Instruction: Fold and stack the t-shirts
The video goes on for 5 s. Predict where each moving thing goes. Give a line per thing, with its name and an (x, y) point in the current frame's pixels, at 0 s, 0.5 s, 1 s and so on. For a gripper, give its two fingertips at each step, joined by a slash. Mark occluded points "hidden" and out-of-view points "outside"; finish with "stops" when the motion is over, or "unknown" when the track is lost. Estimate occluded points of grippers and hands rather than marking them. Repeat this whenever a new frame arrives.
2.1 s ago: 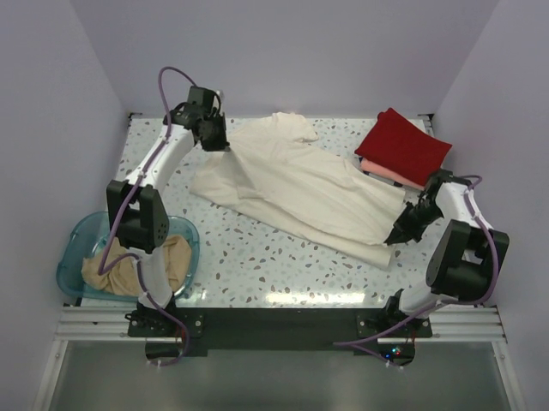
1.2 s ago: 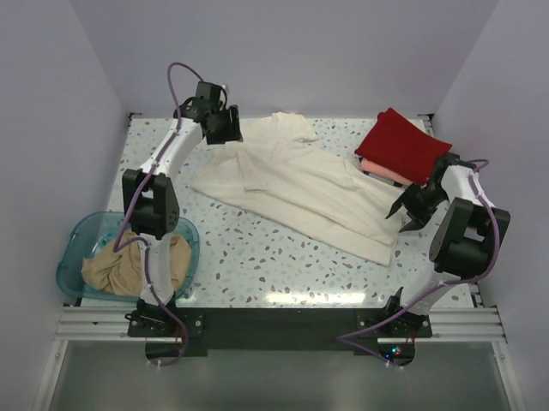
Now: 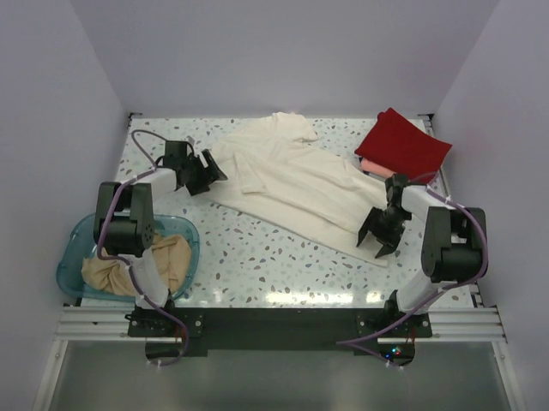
cream t-shirt: (298, 186) (290, 190) stops
robot's left gripper: (209, 188)/(226, 178) (197, 196)/(214, 184) (192, 194)/(211, 184) (204, 190)/(224, 183) (204, 199)/(224, 192) (203, 199)/(224, 192) (216, 201)/(230, 197) (221, 203)/(234, 199) (231, 201)/(234, 200) (243, 191)/(243, 191) (256, 185)/(257, 185)
robot's right gripper: (358, 246)/(375, 256) (354, 259)/(372, 268) (355, 250)/(373, 259) (354, 250)/(372, 258) (360, 236)/(375, 244) (367, 221)/(383, 228) (374, 209)/(390, 218) (374, 216)/(390, 225) (373, 216)/(389, 225) (372, 217)/(388, 226) (371, 224)/(387, 233)

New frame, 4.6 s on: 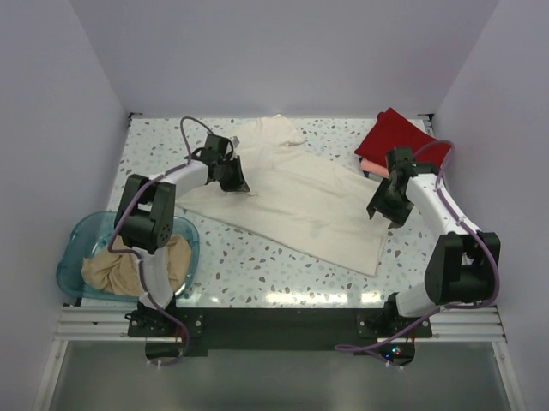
cream t-shirt: (287, 192) (287, 192) (287, 192) (286, 192) (278, 198) (271, 207) (269, 210) stops
robot's left gripper: (249, 189)/(249, 189) (257, 183)/(260, 182) (260, 178)/(275, 174) (223, 176)/(240, 168) (216, 185)/(233, 178) (204, 196)/(223, 188) (199, 195)/(219, 187) (209, 152)/(228, 146) (229, 135)/(245, 129) (244, 122)/(260, 117) (244, 127)/(260, 120)
robot's right gripper: (372, 218)/(388, 227) (370, 225)/(386, 234) (364, 224)/(381, 232) (349, 221)/(365, 229) (345, 231)/(361, 239) (338, 243)/(354, 250) (346, 236)/(364, 244) (381, 206)/(396, 214) (383, 196)/(394, 202) (383, 199)/(384, 200) (372, 206)/(372, 206)

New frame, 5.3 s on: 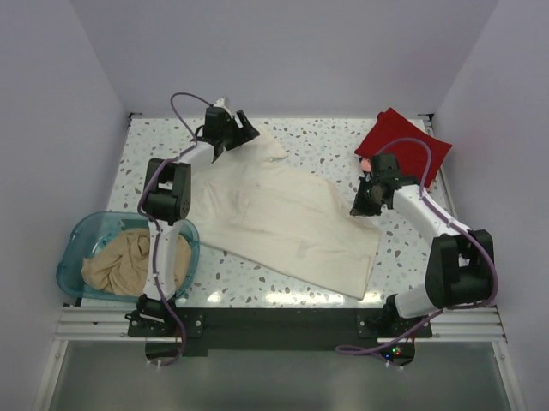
robot's left gripper: (243, 140)/(259, 133) (246, 140)/(261, 132) (250, 142)/(266, 134) (257, 124)/(274, 119) (253, 127)/(270, 127) (253, 129)/(271, 131) (254, 135)/(269, 138) (258, 137)/(266, 139) (253, 137)/(253, 137) (230, 120)/(230, 120) (222, 138)/(222, 138)
robot's right gripper: (352, 213)/(352, 213) (346, 235)/(346, 235) (344, 253)/(344, 253) (343, 253)/(343, 253) (342, 250)/(342, 250) (339, 243)/(339, 243) (338, 242)/(338, 242) (338, 241)/(338, 241) (343, 240)/(343, 240) (353, 237)/(353, 237) (369, 234)/(369, 234)

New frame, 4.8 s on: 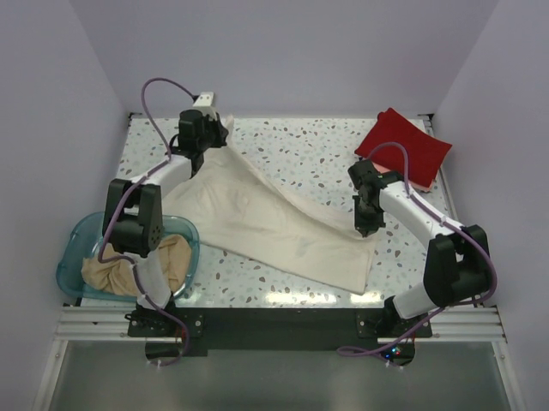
cream t-shirt: (262, 214) (264, 223) (266, 231) (266, 231) (266, 230) (285, 228) (308, 227) (316, 227) stops
robot's left gripper: (227, 131)/(227, 131) (213, 148)/(213, 148) (201, 175)/(211, 175) (193, 187)/(211, 184) (182, 169)/(198, 162) (186, 158)/(201, 150) (214, 154)/(228, 148) (210, 165)/(224, 159) (203, 186)/(218, 181) stops
robot's right gripper: (365, 235)/(365, 235) (372, 235)/(372, 235) (365, 245)/(378, 246) (362, 234)/(380, 239) (364, 237)/(376, 242) (385, 236)/(385, 236) (417, 228)/(419, 228) (378, 199)/(396, 206) (278, 186)/(291, 187) (272, 189)/(282, 190) (274, 194)/(281, 195)

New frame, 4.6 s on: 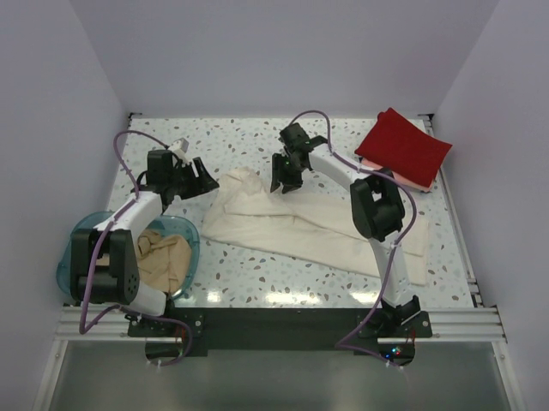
robot's left gripper: (203, 189)/(218, 185) (203, 191)/(218, 186) (203, 202)/(218, 198) (212, 205)/(227, 202) (218, 209)/(233, 205) (229, 213)/(243, 211) (233, 224)/(244, 222) (239, 225)/(241, 224) (243, 223)/(243, 223) (239, 230)/(239, 230) (239, 237)/(239, 237)
robot's right gripper: (272, 191)/(282, 192) (275, 194)/(280, 195) (274, 194)/(274, 194) (277, 196)/(277, 196) (285, 225)/(285, 225) (287, 232)/(287, 232) (288, 231)/(288, 231) (288, 232)/(288, 232) (291, 234)/(291, 234) stops

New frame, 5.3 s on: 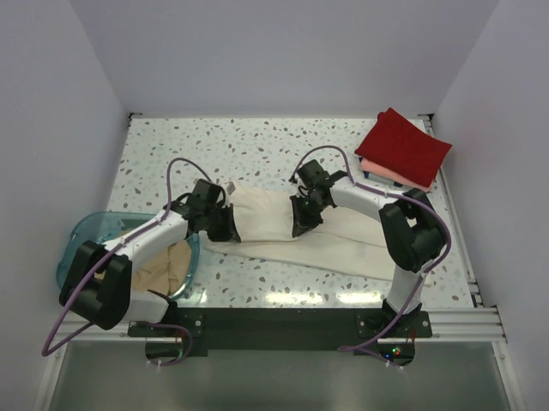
robot's left gripper: (240, 240)/(240, 240) (234, 247)/(246, 246) (223, 197)/(237, 193) (224, 182)/(238, 177) (223, 185)/(236, 180) (222, 187)/(234, 182) (222, 186)/(234, 181) (222, 186)/(234, 181) (224, 187)/(227, 185) (222, 188)/(222, 188) (215, 182)/(224, 178)
robot's right gripper: (294, 235)/(294, 235) (293, 236)/(298, 236) (278, 216)/(288, 215) (258, 223)/(268, 222) (260, 235)/(269, 234) (263, 246)/(272, 245) (270, 256)/(279, 254) (295, 236)/(305, 235) (342, 228)/(354, 230) (347, 234)/(359, 236) (346, 227)/(359, 229)

